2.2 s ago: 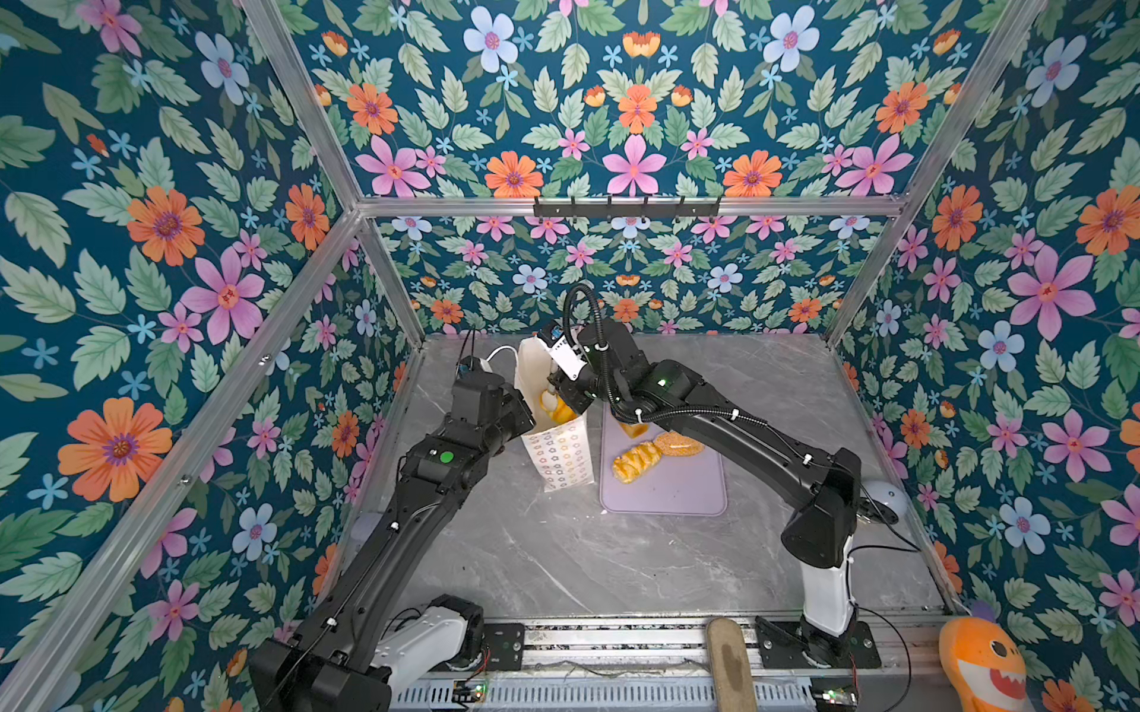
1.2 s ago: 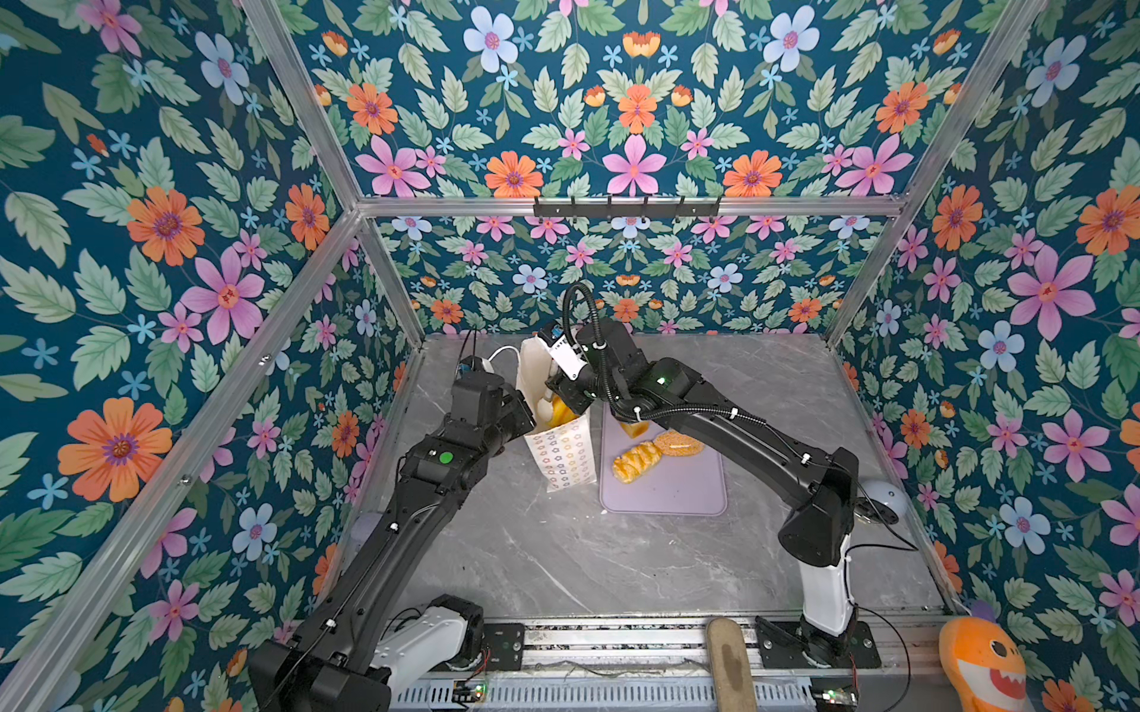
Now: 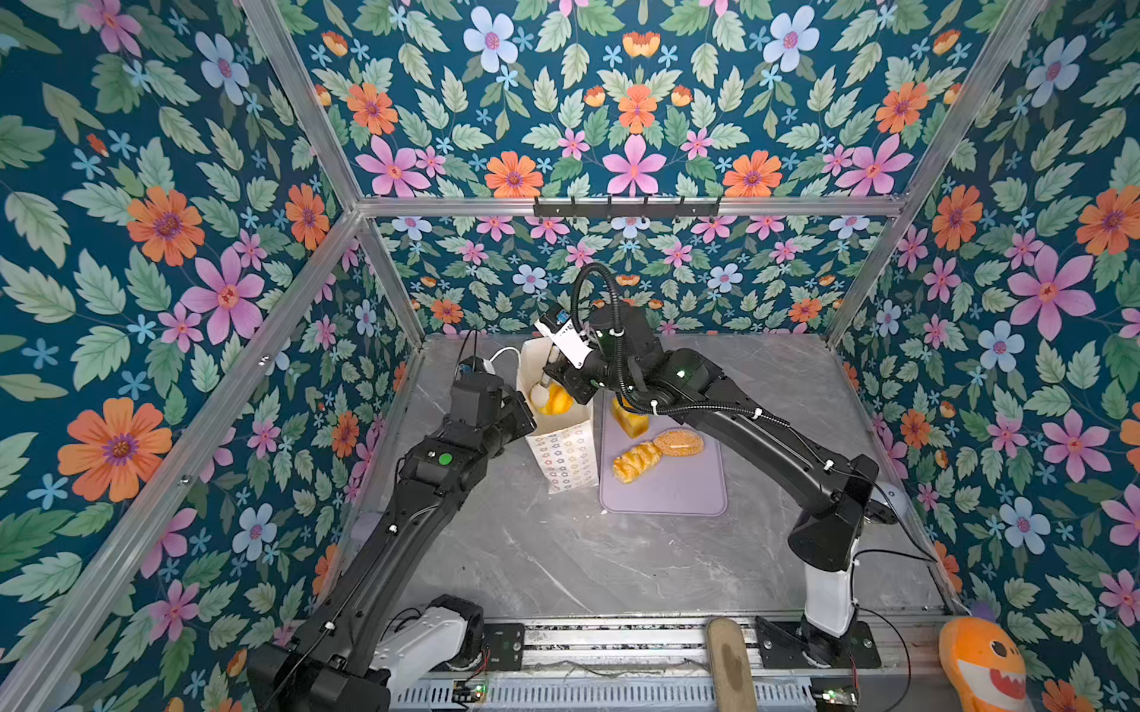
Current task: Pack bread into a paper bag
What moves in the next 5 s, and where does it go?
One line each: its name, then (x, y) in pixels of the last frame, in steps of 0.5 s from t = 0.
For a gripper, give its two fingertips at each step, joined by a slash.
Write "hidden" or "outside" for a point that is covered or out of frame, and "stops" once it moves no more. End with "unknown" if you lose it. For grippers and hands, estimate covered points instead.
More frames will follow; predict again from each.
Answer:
robot's right gripper: (547, 369)/(560, 353) (549, 386)/(561, 371) (546, 388)/(563, 369) (548, 365)/(564, 346) (590, 312)/(608, 291) (701, 307)/(722, 290) (705, 385)/(721, 372) (691, 420)/(703, 404) stops

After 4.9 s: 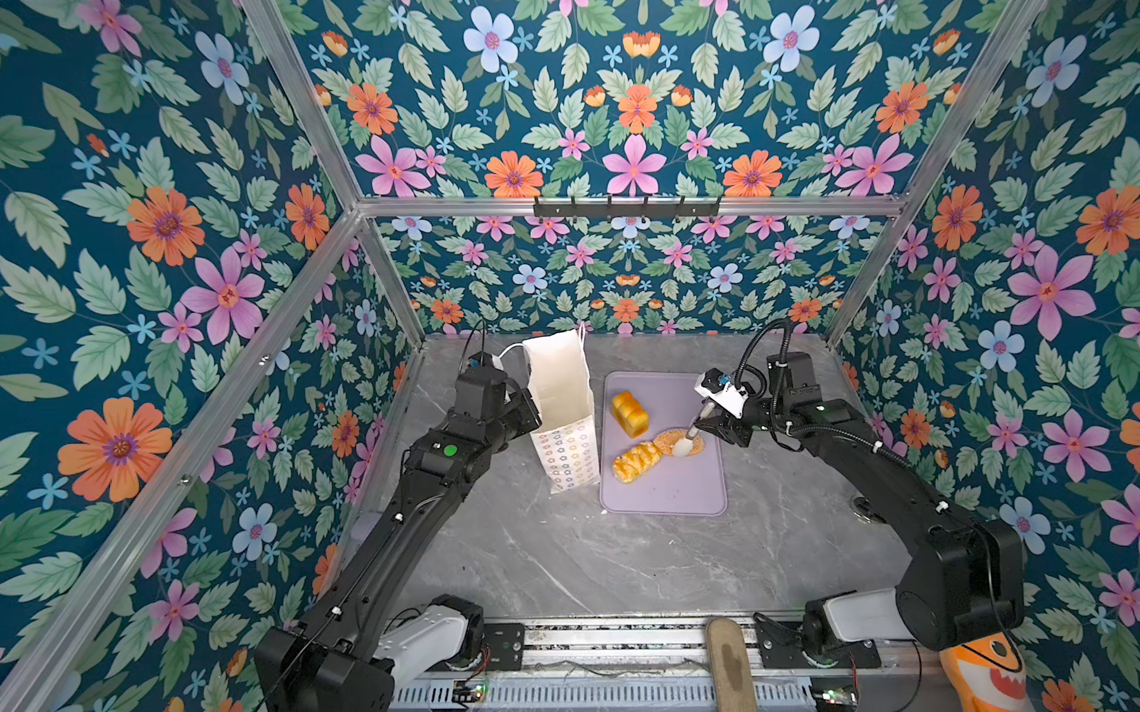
oval sesame bread: (679, 443) (679, 443) (679, 443) (678, 431) (676, 410) (659, 384) (631, 361) (594, 356) (574, 340) (566, 352) (561, 360)
robot's right gripper: (696, 424)/(703, 405) (691, 424)/(699, 405) (689, 427)/(696, 408) (687, 424)/(693, 409) (693, 409)/(699, 394) (696, 362)/(704, 349) (677, 338)/(686, 323) (648, 329)/(658, 315) (622, 320)/(634, 306) (601, 331)/(614, 319) (588, 337)/(601, 326)

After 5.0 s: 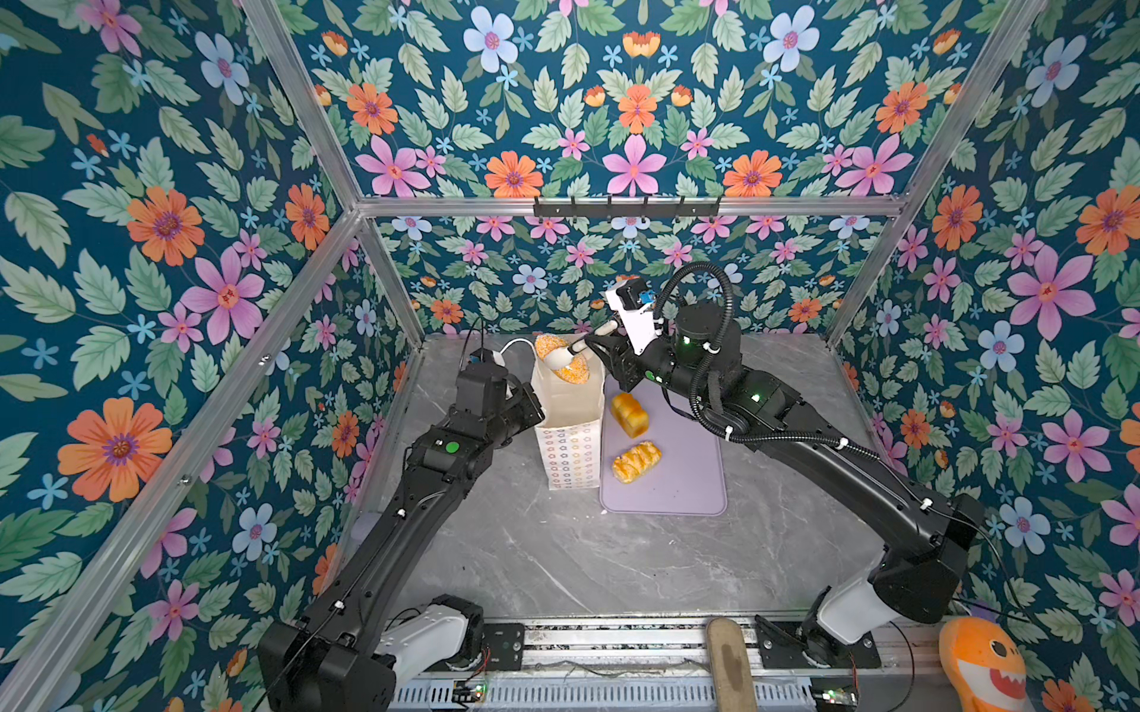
oval sesame bread: (561, 360) (565, 365) (568, 370) (568, 377) (566, 393) (566, 401) (566, 402) stops
robot's right gripper: (588, 337)/(601, 326) (587, 340)/(600, 330) (587, 346)/(601, 336) (582, 355)/(596, 345) (571, 369)/(584, 358) (563, 378)/(575, 368) (560, 384)/(575, 372) (559, 376)/(576, 361) (563, 351)/(580, 333) (583, 334)/(599, 312) (652, 311)/(671, 291)

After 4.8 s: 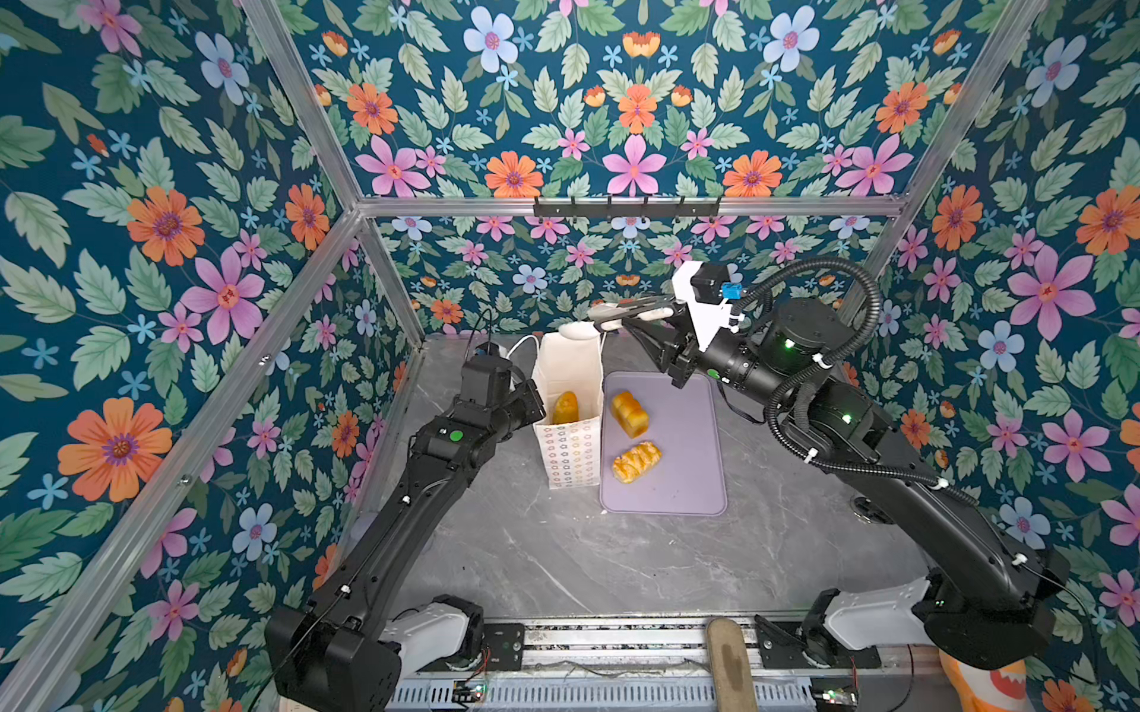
golden ridged bread roll: (629, 413) (629, 413) (629, 413) (629, 413) (630, 413) (631, 413) (631, 413) (631, 413) (636, 395) (646, 351) (628, 320)
robot's right gripper: (623, 319)/(640, 298) (709, 307)/(730, 294) (686, 347)/(702, 338) (646, 371)/(661, 360) (634, 381)/(651, 367) (630, 387)/(647, 374) (630, 390)/(645, 379) (629, 392)/(643, 382) (635, 380)/(648, 371) (661, 337)/(675, 326) (669, 304)/(684, 291)

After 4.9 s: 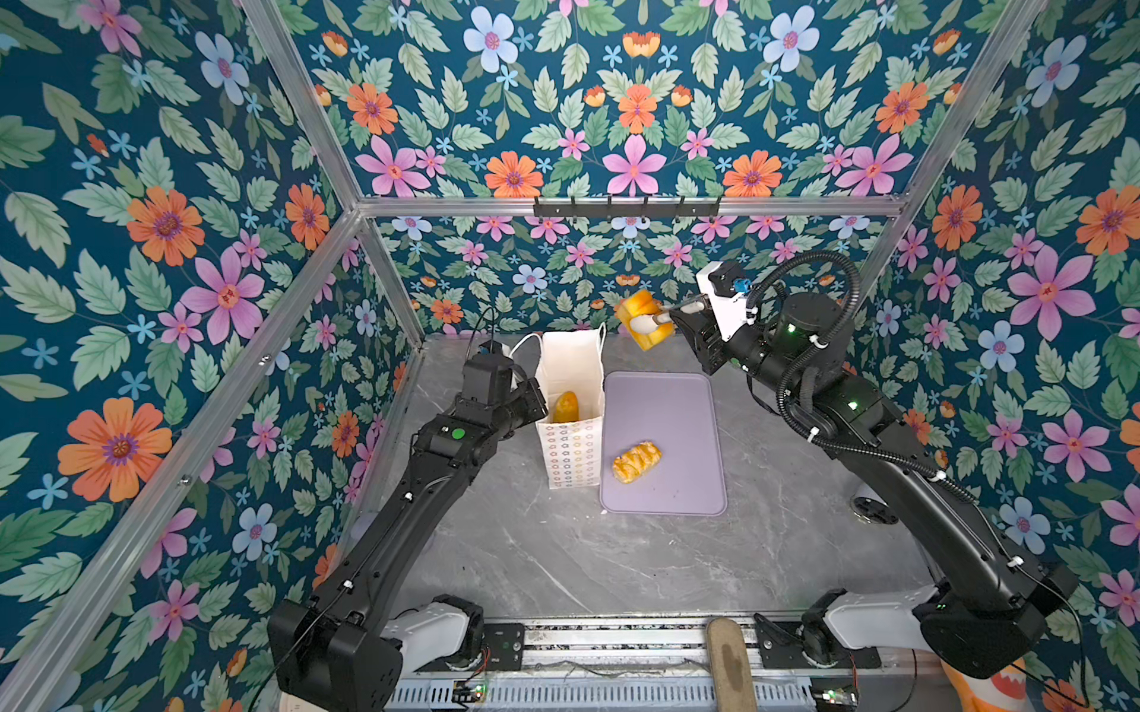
golden ridged bread roll: (645, 320) (581, 319) (556, 329) (559, 341) (572, 356) (574, 374) (571, 386) (567, 397) (565, 406) stops
robot's right gripper: (671, 312)/(688, 299) (633, 300)/(647, 286) (593, 316)/(607, 301) (589, 327)/(603, 315) (587, 335)/(601, 323) (578, 357)/(592, 345) (570, 364)/(584, 351) (562, 374)/(575, 361) (556, 384)/(571, 371) (554, 377)/(572, 360) (556, 348)/(573, 328)

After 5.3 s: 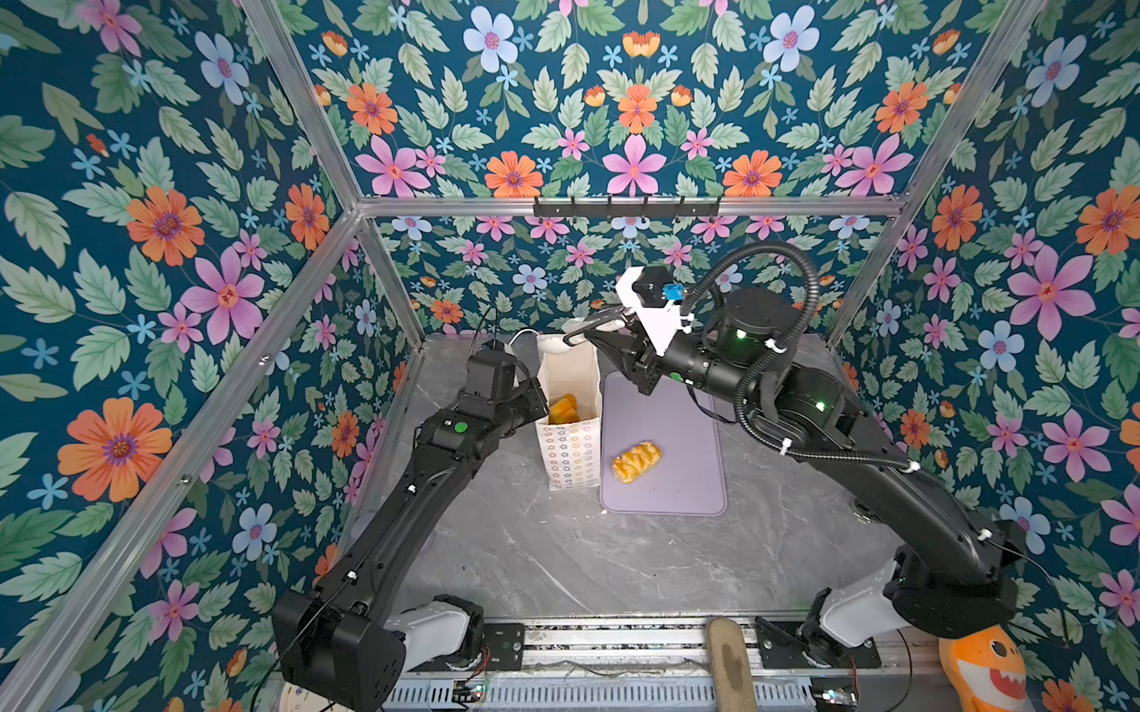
robot's right gripper: (586, 331)/(601, 310) (674, 338)/(693, 321) (696, 399)/(712, 390) (672, 431)/(688, 425) (667, 431)/(683, 427) (668, 437)/(685, 434) (661, 429)/(677, 425) (650, 417)/(667, 412) (632, 414)/(649, 406) (626, 422)/(645, 412) (626, 426)/(645, 416)

